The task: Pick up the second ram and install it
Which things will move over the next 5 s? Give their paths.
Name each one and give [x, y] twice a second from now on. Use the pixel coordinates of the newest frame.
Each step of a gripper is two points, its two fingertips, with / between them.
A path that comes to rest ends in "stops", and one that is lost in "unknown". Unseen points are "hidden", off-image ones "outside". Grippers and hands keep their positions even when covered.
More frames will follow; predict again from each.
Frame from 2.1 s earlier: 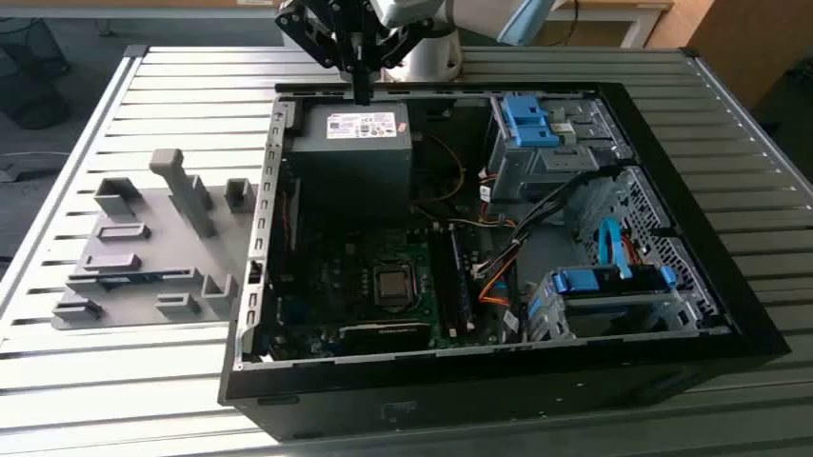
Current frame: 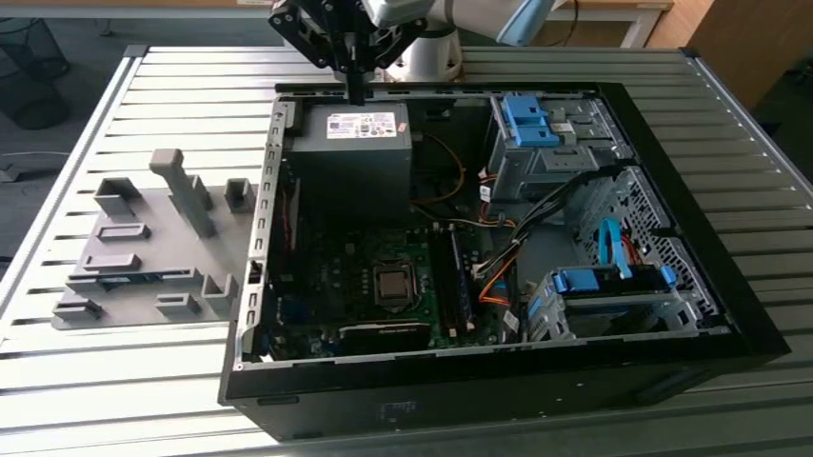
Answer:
gripper: [359, 108]/[359, 108] [358, 108]/[358, 108] [357, 109]/[356, 109] [356, 109]/[355, 109] [355, 109]/[354, 109] [349, 109]/[348, 109] [348, 109]/[347, 109] stops

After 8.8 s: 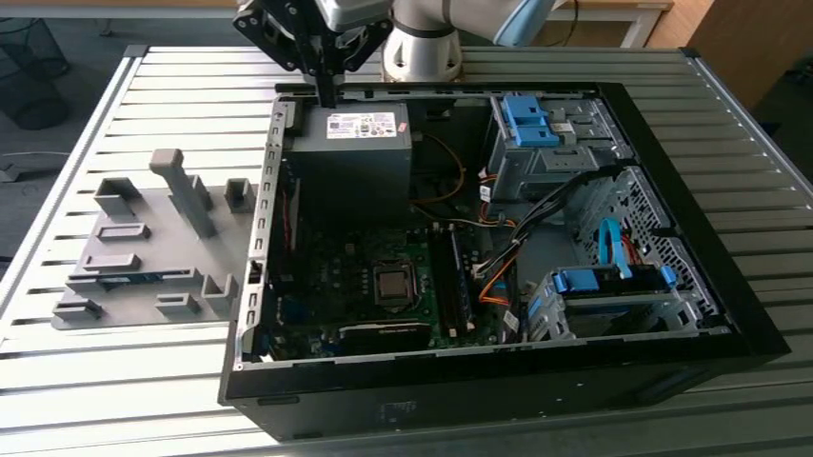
gripper: [332, 110]/[331, 110] [330, 111]/[330, 111] [329, 111]/[328, 111] [327, 111]/[326, 111] [325, 111]/[325, 111] [324, 111]/[323, 111] [322, 111]/[321, 111] [319, 111]/[319, 111] stops

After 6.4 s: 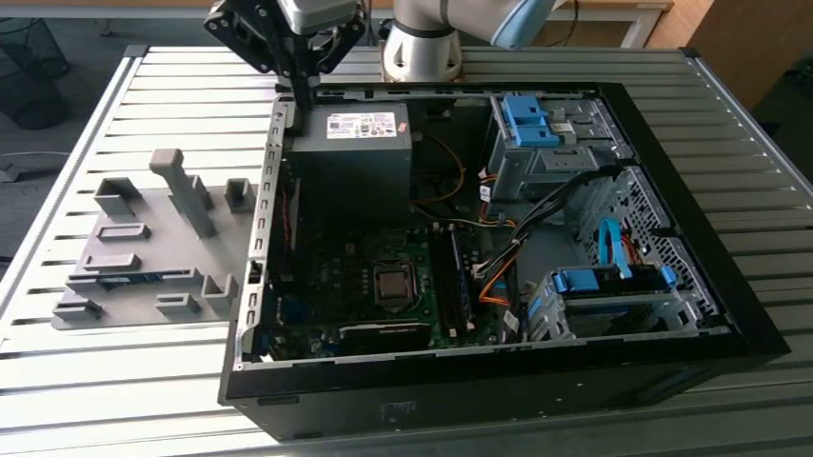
gripper: [309, 112]/[308, 112] [307, 112]/[307, 112] [306, 112]/[305, 112] [304, 112]/[303, 112] [302, 112]/[301, 112] [300, 112]/[300, 112] [299, 113]/[298, 113] [297, 113]/[296, 113] [295, 113]/[295, 113] stops

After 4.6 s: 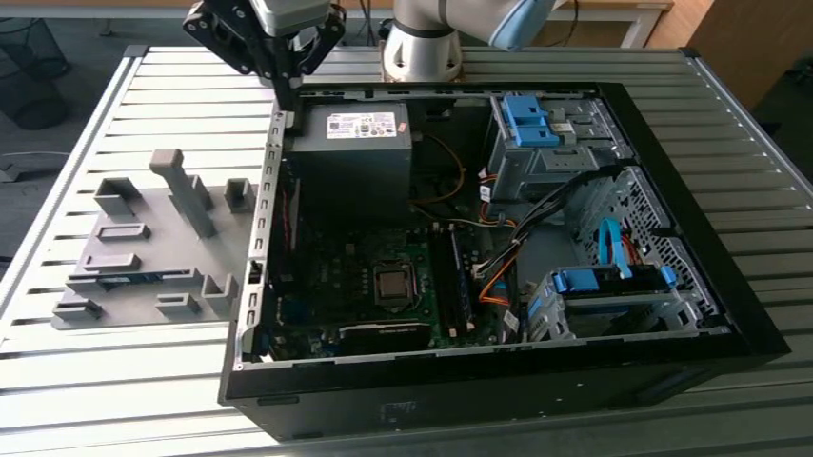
gripper: [292, 113]/[292, 113] [289, 113]/[289, 113] [287, 113]/[286, 113] [285, 113]/[284, 113] [282, 114]/[281, 114] [280, 114]/[279, 114] [278, 114]/[277, 114] [276, 114]/[275, 114] stops

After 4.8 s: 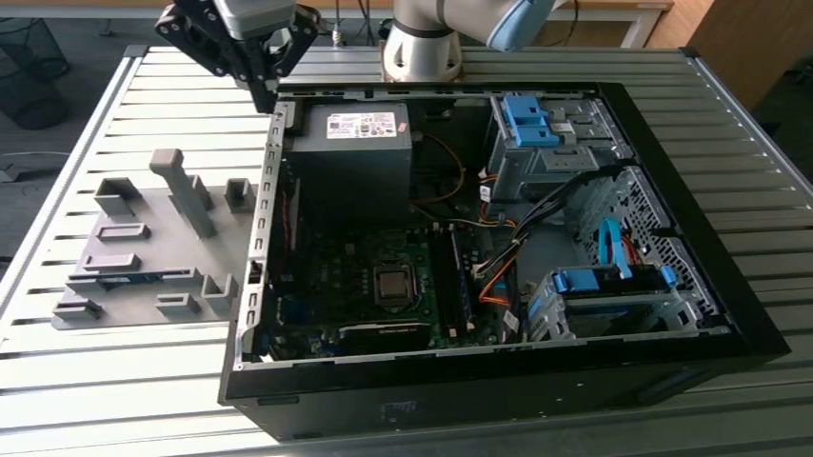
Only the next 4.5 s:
gripper: [271, 115]/[270, 115] [269, 115]/[268, 115] [266, 115]/[266, 115] [264, 115]/[264, 115] [262, 116]/[262, 115] [260, 116]/[260, 116] [257, 116]/[257, 116] [252, 116]/[251, 116] stops

